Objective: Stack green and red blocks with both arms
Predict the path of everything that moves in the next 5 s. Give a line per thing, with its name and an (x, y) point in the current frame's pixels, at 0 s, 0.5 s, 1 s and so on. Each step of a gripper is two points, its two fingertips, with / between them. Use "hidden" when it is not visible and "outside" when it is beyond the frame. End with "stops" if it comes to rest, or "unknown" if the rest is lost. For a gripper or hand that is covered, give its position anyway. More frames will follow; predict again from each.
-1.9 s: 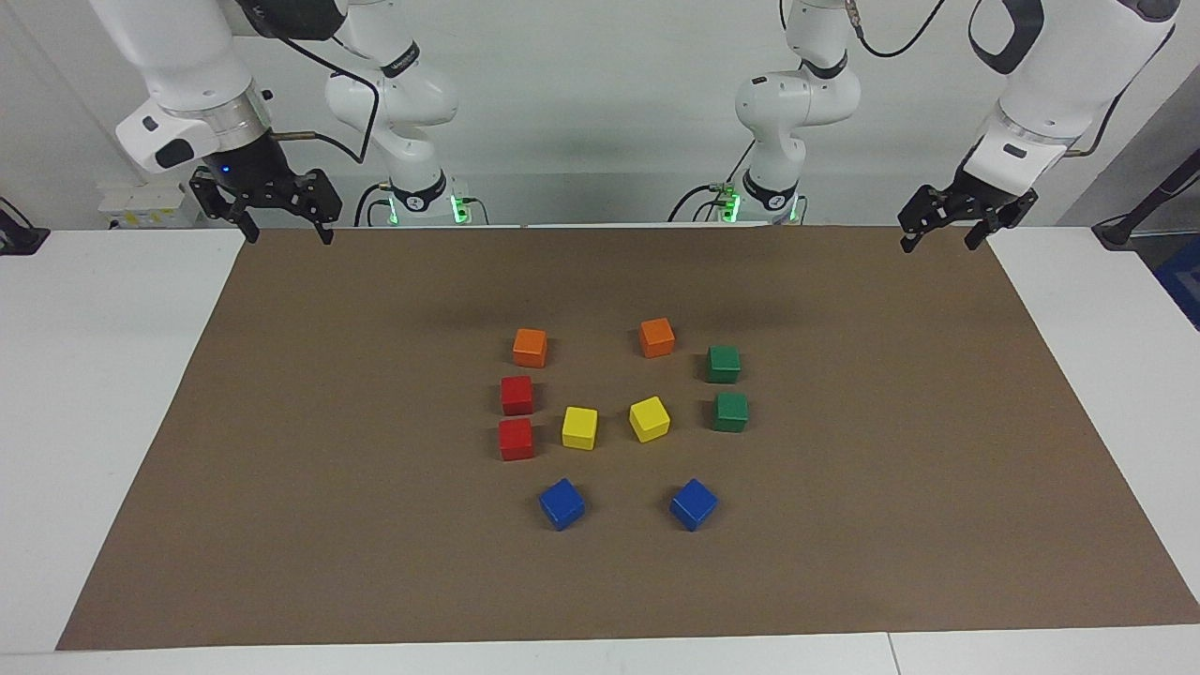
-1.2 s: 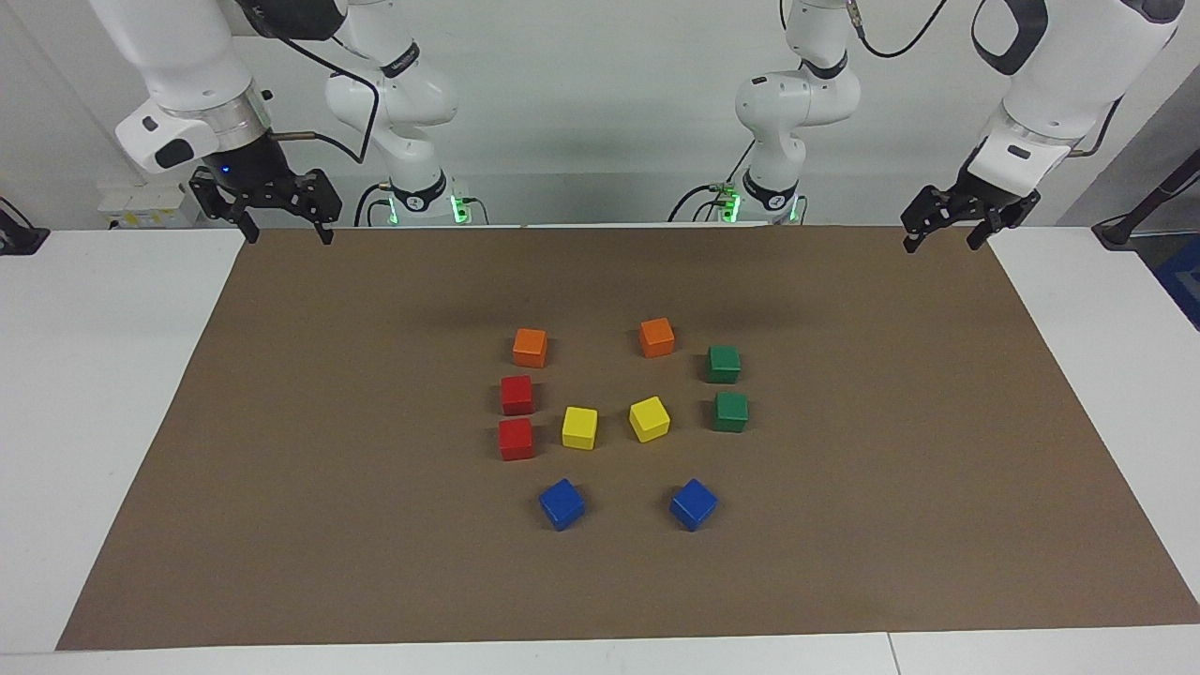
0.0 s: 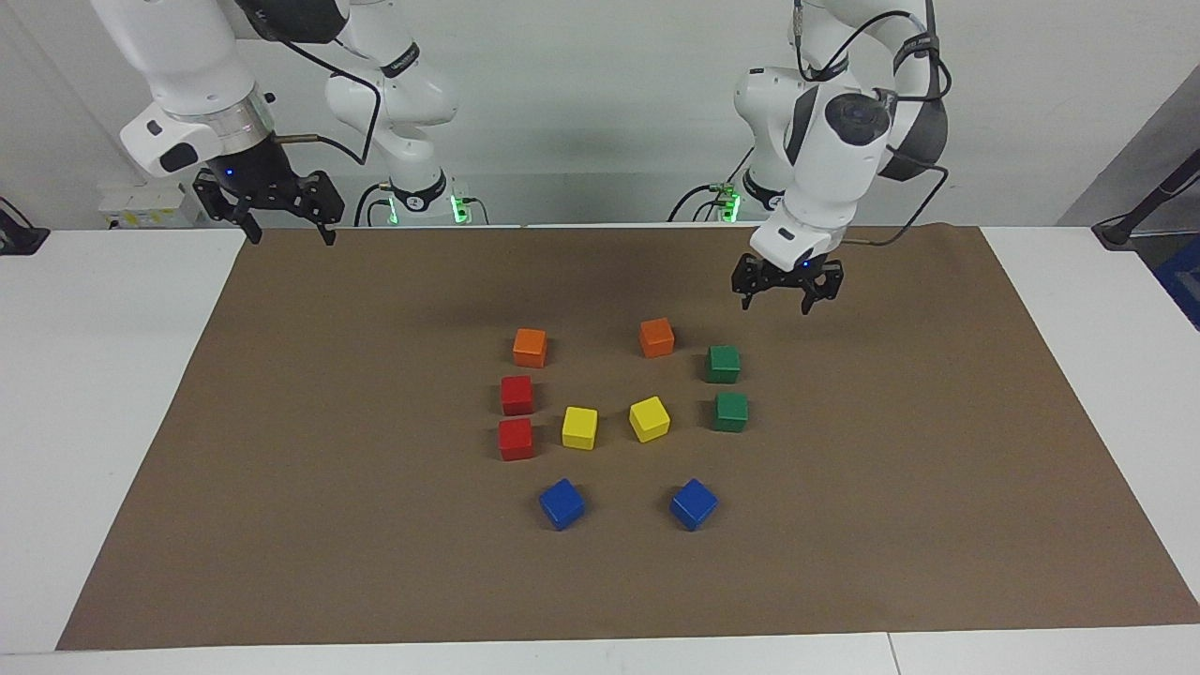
green block: (724, 366) (724, 366) (724, 366) (724, 366) (724, 366) (724, 366) (724, 364) (742, 358) (844, 322) (926, 298) (900, 318)
red block: (518, 396) (518, 396) (518, 396) (518, 396) (518, 396) (518, 396) (518, 396) (518, 396) (519, 394) (505, 386) (398, 384)
robot's left gripper: (749, 306)/(803, 310) (733, 337)/(785, 340) (721, 356)/(771, 355) (710, 366)/(759, 366) (703, 372)/(750, 371) (704, 377)/(747, 375) (708, 377)/(735, 377) (727, 370)/(755, 368) (824, 326)/(855, 324) (912, 306)/(942, 307) (885, 328)/(913, 329)
robot's right gripper: (260, 238)/(329, 239) (276, 246)/(343, 247) (357, 265)/(421, 270) (456, 333)/(514, 340) (474, 366)/(528, 371) (472, 369)/(526, 366) (477, 384)/(530, 380) (496, 399)/(547, 396) (502, 403)/(539, 402) (500, 392)/(530, 392) (387, 389)/(422, 386)

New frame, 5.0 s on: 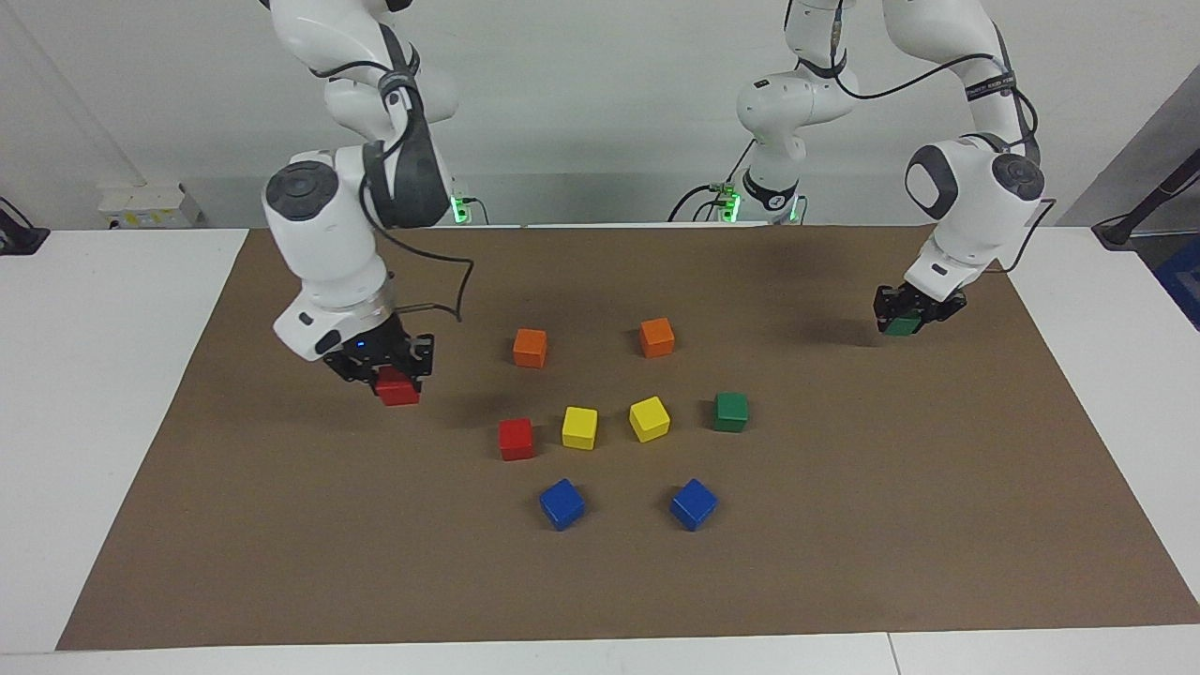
red block: (396, 384) (318, 403) (329, 410) (334, 418) (338, 424) stops
robot's left gripper: (885, 328)/(913, 329) (884, 340)/(911, 341) (880, 346)/(906, 346) (880, 346)/(907, 348) (891, 341)/(938, 346) (877, 337)/(933, 344) (771, 359)/(828, 367) (723, 387)/(777, 398) (712, 402)/(764, 413) (707, 407)/(757, 417) (716, 412)/(744, 418)
robot's right gripper: (384, 390)/(420, 387) (302, 410)/(336, 405) (315, 417)/(348, 412) (321, 425)/(353, 420) (324, 430)/(356, 425) (327, 432)/(359, 427) (329, 432)/(360, 427) (323, 436)/(364, 430) (307, 421)/(365, 414) (364, 379)/(427, 380) (476, 417)/(538, 415)

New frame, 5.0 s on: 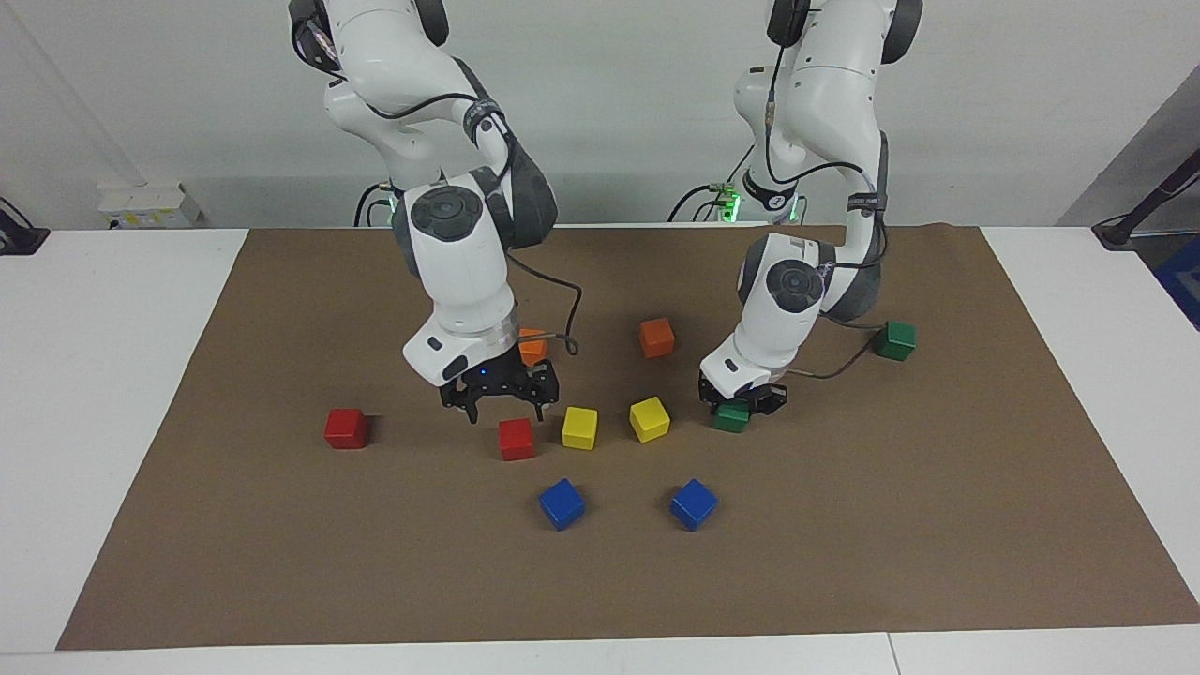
green block: (731, 412) (781, 399) (872, 338) (921, 324) (921, 329) stops
red block: (516, 439) (516, 439) (516, 439) (515, 439) (514, 440) (466, 432) (363, 420) (313, 424) (326, 420) stops
robot's left gripper: (716, 412)/(744, 418) (753, 403)/(783, 406) (853, 334)/(886, 337) (906, 319)/(937, 325) (907, 327)/(937, 333) (900, 330)/(929, 336) (895, 330)/(923, 336) (893, 329)/(926, 337) (894, 324)/(945, 336) (948, 305)/(1007, 312) (920, 297)/(975, 289)
robot's right gripper: (477, 417)/(538, 415) (486, 437)/(544, 436) (480, 434)/(535, 430) (485, 435)/(539, 430) (489, 442)/(541, 437) (479, 435)/(510, 432) (324, 415)/(360, 412) (305, 427)/(339, 425) (317, 421)/(350, 418) stops

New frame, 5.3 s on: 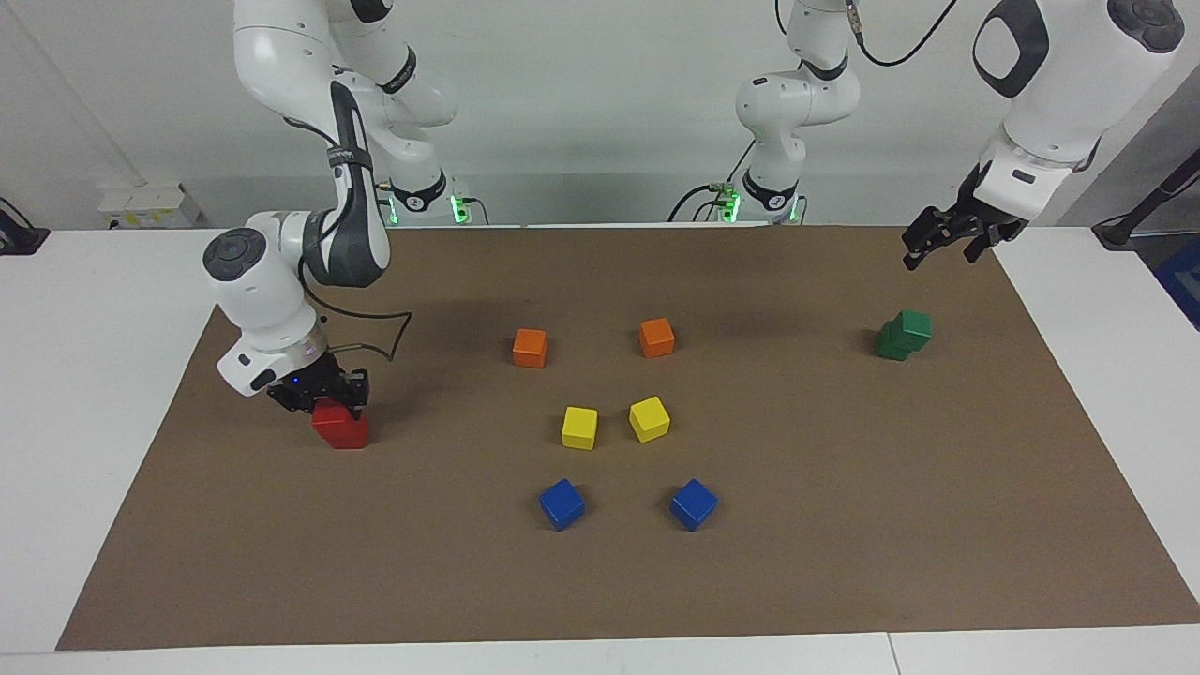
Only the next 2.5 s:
robot's right gripper: (324, 419)/(356, 416) (308, 416)/(363, 412) (300, 378)/(361, 372) (271, 248)/(340, 242) (247, 229)/(318, 223) unknown

